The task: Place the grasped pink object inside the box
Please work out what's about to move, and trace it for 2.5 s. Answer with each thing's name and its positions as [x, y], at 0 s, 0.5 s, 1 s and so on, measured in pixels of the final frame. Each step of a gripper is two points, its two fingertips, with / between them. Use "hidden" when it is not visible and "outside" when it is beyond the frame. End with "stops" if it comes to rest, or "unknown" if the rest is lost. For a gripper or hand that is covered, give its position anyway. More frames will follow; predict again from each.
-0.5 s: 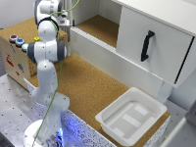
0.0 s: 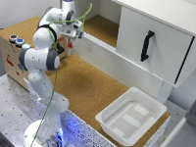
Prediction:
pink block: [70, 45] [89, 62] [107, 80] [122, 99] hidden hidden
gripper: [74, 41]/[70, 40] [92, 58]/[88, 57] [111, 79]/[108, 76] [123, 97]/[121, 93] [128, 111]/[127, 107] [128, 117]/[127, 113]

